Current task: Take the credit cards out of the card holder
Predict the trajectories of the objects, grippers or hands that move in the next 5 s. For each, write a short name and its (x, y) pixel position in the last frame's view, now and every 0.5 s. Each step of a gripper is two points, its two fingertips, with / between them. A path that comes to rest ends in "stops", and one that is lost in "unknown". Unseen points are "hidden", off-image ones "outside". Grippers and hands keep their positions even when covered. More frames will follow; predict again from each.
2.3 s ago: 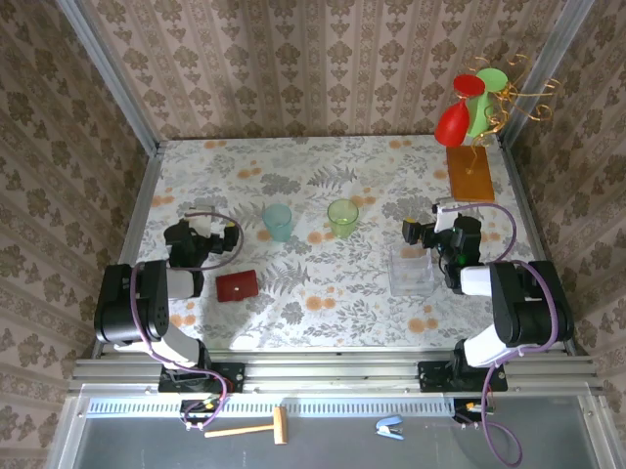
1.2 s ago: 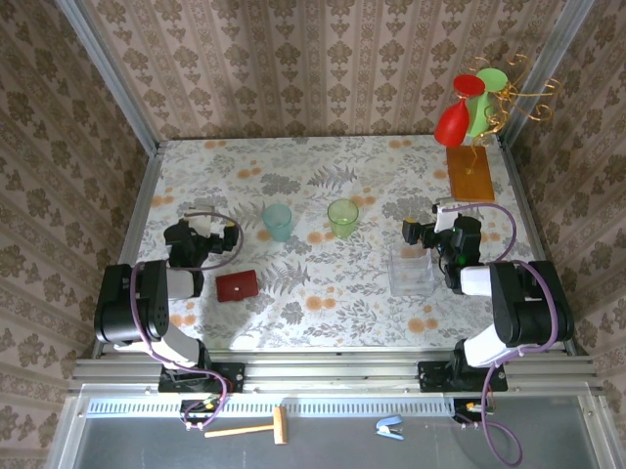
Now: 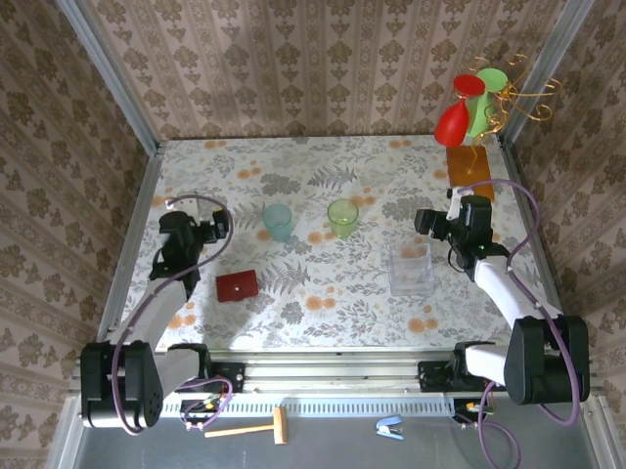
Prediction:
clear plastic tray: (411, 270) (411, 270) (411, 270) (411, 270) (411, 270) (408, 268) (405, 267) (386, 263) (345, 259) (325, 256) (322, 255)
robot's left gripper: (183, 211)/(219, 206) (186, 221)/(222, 215) (187, 230)/(223, 225) (180, 231)/(212, 221) (179, 234)/(213, 226) (179, 234)/(213, 226) (179, 234)/(212, 226) (176, 236)/(211, 228) stops
robot's right gripper: (420, 213)/(449, 216) (424, 243)/(440, 247) (425, 249)/(434, 251) (423, 251)/(430, 253) (424, 252)/(428, 253) (424, 251)/(428, 252) (423, 251)/(424, 251) (410, 251)/(410, 251) (358, 244)/(358, 244) (327, 239)/(327, 239) (335, 239)/(335, 239)

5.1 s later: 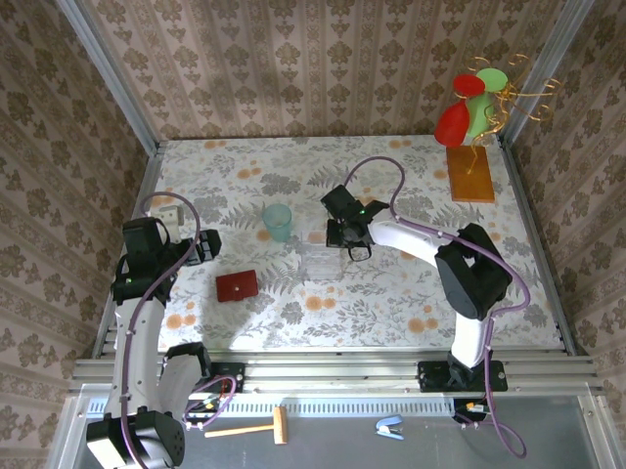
clear plastic tray: (322, 255) (335, 258) stops
red card holder: (237, 285) (237, 285) (237, 285) (237, 285) (237, 285) (245, 299) (256, 311) (258, 314) (258, 314) (257, 315) (271, 313)
robot's left gripper: (180, 238)/(213, 231) (180, 239)/(214, 231) (182, 241)/(215, 233) (208, 254)/(237, 240) (226, 262)/(252, 249) (241, 281)/(270, 273) (251, 303)/(282, 298) (250, 306)/(285, 306) (243, 306)/(277, 306) (248, 311)/(278, 313) (259, 312)/(288, 314)
robot's right gripper: (338, 239)/(338, 239) (353, 242)/(353, 242) (355, 241)/(357, 241) (354, 232)/(360, 233) (356, 237)/(363, 238) (354, 239)/(361, 239) (357, 249)/(363, 249) stops

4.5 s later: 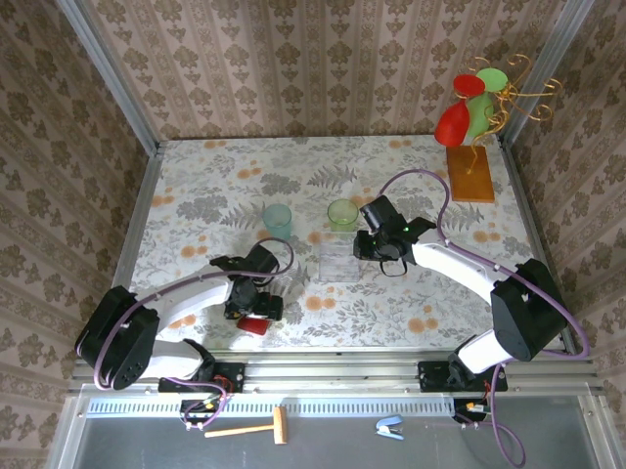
red card holder: (257, 315) (271, 313) (291, 309) (313, 304) stops
robot's left gripper: (248, 311)/(278, 313) (259, 312)/(288, 314) (280, 311)/(310, 310) (306, 305)/(336, 300) (289, 287)/(308, 279) (288, 282)/(301, 273) (283, 279)/(295, 270) (282, 282)/(294, 273) stops
robot's right gripper: (357, 250)/(364, 250) (356, 251)/(363, 252) (356, 256)/(363, 256) (357, 259)/(365, 260) (338, 281)/(345, 281) (322, 296)/(328, 289) (329, 309)/(328, 297) (318, 304)/(316, 289) (319, 307)/(317, 293) (319, 308)/(317, 298) (314, 304)/(313, 303)

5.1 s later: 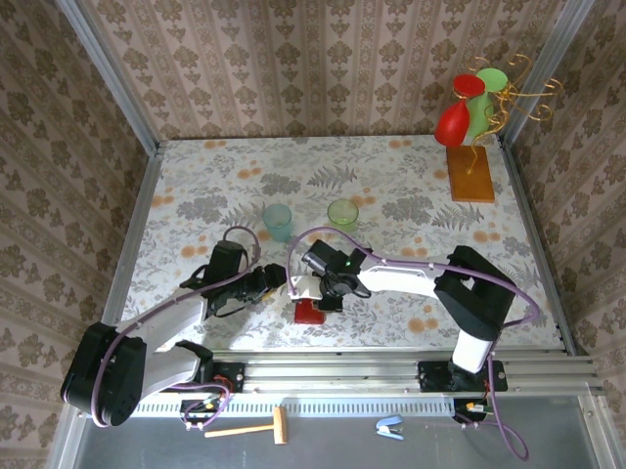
robot's left gripper: (279, 286)/(291, 276) (289, 293)/(301, 284) (296, 298)/(309, 288) (298, 299)/(311, 289) (289, 291)/(302, 280) (270, 279)/(285, 268) (265, 275)/(281, 264) stops
robot's right gripper: (312, 304)/(312, 304) (310, 306)/(310, 306) (308, 304)/(308, 304) (306, 298)/(306, 298) (307, 297)/(314, 282) (307, 284)/(317, 278) (300, 301)/(316, 297) (309, 304)/(319, 301) (323, 301)/(323, 301) (316, 289)/(316, 289) (298, 286)/(298, 286)

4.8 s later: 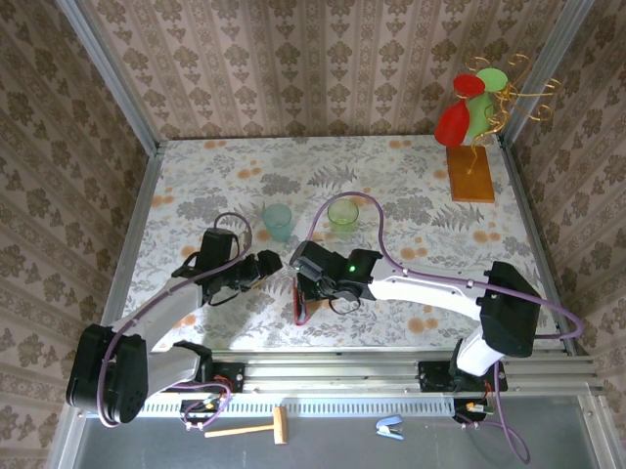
red card holder: (308, 303) (306, 304) (304, 306) (318, 306) (330, 307) (332, 308) stops
robot's left gripper: (268, 273)/(283, 262) (267, 273)/(283, 262) (281, 275)/(296, 266) (298, 283)/(313, 276) (317, 296)/(331, 291) (336, 303)/(347, 300) (345, 299)/(355, 295) (352, 298)/(360, 294) (344, 288)/(352, 285) (320, 297)/(330, 294) (314, 306)/(325, 304)
robot's right gripper: (305, 289)/(305, 289) (297, 286)/(297, 286) (324, 292)/(324, 292) (358, 297)/(358, 297) (373, 306)/(373, 306) (372, 308)/(375, 308) (368, 301)/(376, 301) (358, 299)/(361, 299) (350, 308)/(351, 308) (351, 303)/(352, 303) (357, 307)/(357, 307)

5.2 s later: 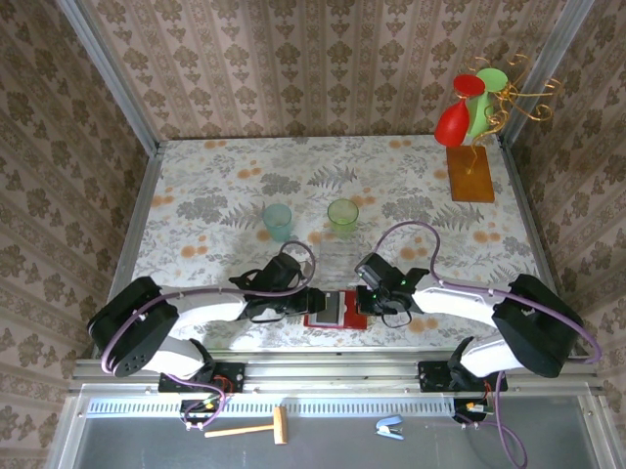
robot's left gripper: (318, 306)/(329, 304) (307, 305)/(318, 303) (314, 296)/(326, 293) (330, 304)/(342, 302) (318, 301)/(329, 298) (314, 291)/(325, 287) (315, 295)/(323, 292) (318, 297)/(323, 294) stops
robot's right gripper: (358, 308)/(358, 308) (352, 302)/(352, 302) (354, 301)/(354, 301) (348, 307)/(348, 307) (346, 304)/(346, 304) (345, 299)/(347, 299) (335, 290)/(339, 291) (331, 300)/(335, 301) stops

